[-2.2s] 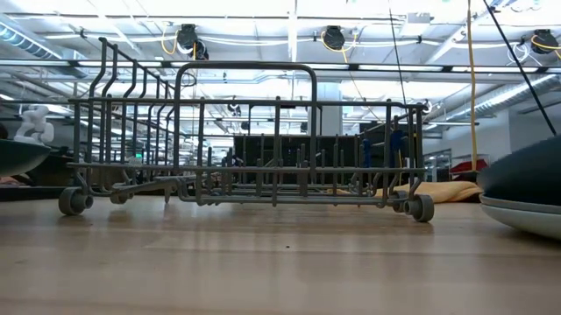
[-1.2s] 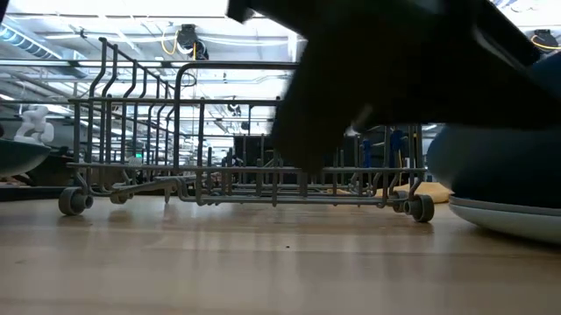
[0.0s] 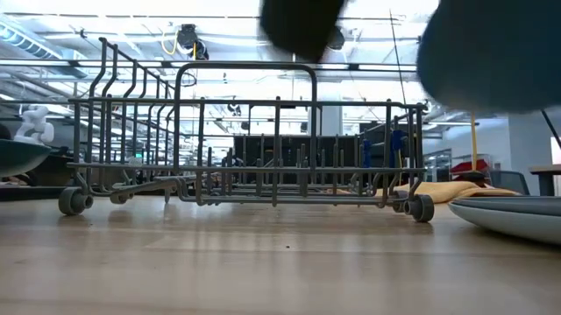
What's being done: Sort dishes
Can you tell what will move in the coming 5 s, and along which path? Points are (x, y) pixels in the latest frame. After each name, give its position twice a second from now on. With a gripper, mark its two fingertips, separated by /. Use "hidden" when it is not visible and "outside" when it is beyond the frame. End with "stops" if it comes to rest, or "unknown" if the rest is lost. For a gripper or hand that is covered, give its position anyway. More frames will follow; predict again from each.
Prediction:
dark blue plate: (504, 35) (437, 8) (353, 31) (331, 58) (319, 61) (325, 84) (330, 94) (345, 88) (354, 105) (348, 108) (338, 111)
gray wire dish rack: (248, 147) (248, 147) (250, 147) (255, 147) (261, 148) (264, 149) (267, 149) (277, 150) (288, 151) stops
robot's left gripper: outside outside outside outside outside (315, 19)/(316, 19) (320, 31)/(321, 29) (337, 9)/(339, 5) (333, 20)/outside (350, 3)/outside outside

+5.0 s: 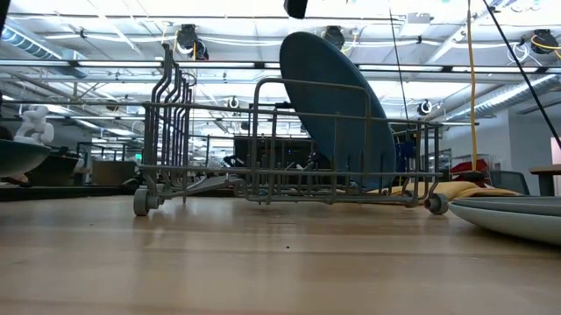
dark blue plate: (338, 111) (338, 111) (347, 109) (357, 106) (366, 104) (373, 105) stops
robot's left gripper: outside outside (289, 62)/(289, 62) (325, 50)/(325, 50) (356, 48)/(356, 48) (359, 53)/(370, 41) (339, 9)/outside outside outside outside outside

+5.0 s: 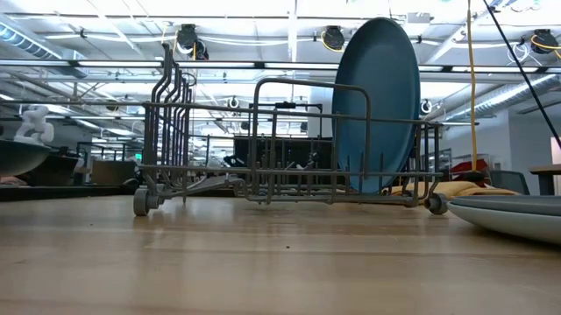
gray plate: (533, 207) (530, 206) (522, 207) (512, 159) (501, 106) (474, 86) (460, 79) (454, 78) (448, 76) (443, 42) (357, 3)
pale green plate: (534, 221) (532, 221) (524, 223) stops
robot's left gripper: outside outside outside outside outside outside outside outside (385, 24)/(384, 20) outside outside

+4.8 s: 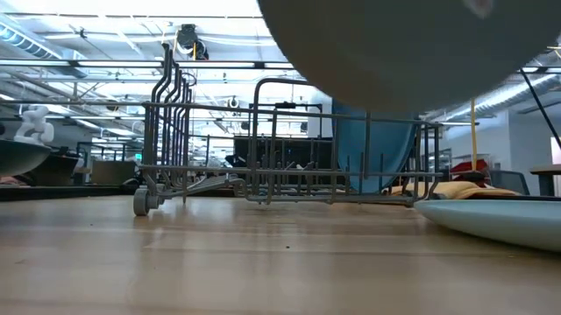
gray plate: (410, 4) (277, 0) (295, 36) (312, 71) (317, 86) (324, 99) (335, 102) (343, 92) (346, 96) (348, 104) (351, 103)
robot's left gripper: outside outside outside (304, 6)/(304, 6) (303, 18)/(303, 18) (313, 36)/(313, 35) (314, 35)/(318, 27) outside (341, 11)/outside (347, 2)/outside (348, 19)/outside

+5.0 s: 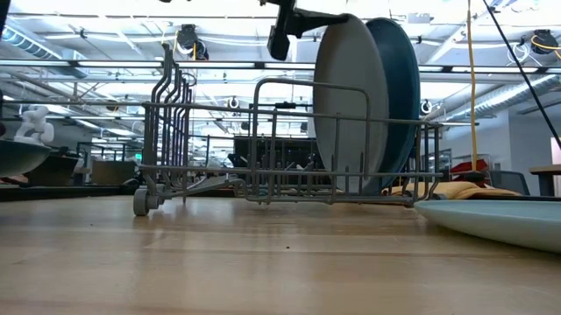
gray plate: (351, 103) (343, 106) (337, 108) (326, 114) (322, 117) (321, 119) (321, 119) (330, 114) (345, 107) (358, 106) (366, 105)
robot's left gripper: (348, 19)/outside (333, 55)/(353, 16) (332, 49)/(354, 8) (327, 67)/(354, 26) (324, 73)/(351, 32) (305, 74)/(326, 38) (269, 62)/(274, 54) (299, 41)/(299, 41) (325, 37)/(325, 37) (364, 35)/(364, 35) (375, 39)/(375, 39)

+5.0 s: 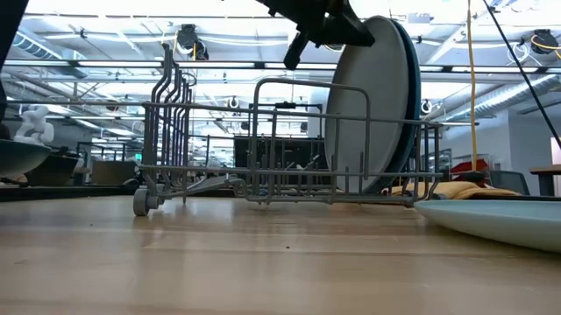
pale green plate: (520, 223) (520, 223) (520, 223) (520, 223) (520, 223) (510, 205) (487, 157) (469, 113) (468, 109) (465, 94) (435, 54)
robot's left gripper: (375, 39)/(375, 39) (358, 7)/(358, 7) outside outside outside outside outside outside (358, 74)/(332, 89) (375, 121)/(373, 135) (349, 30)/(349, 31)

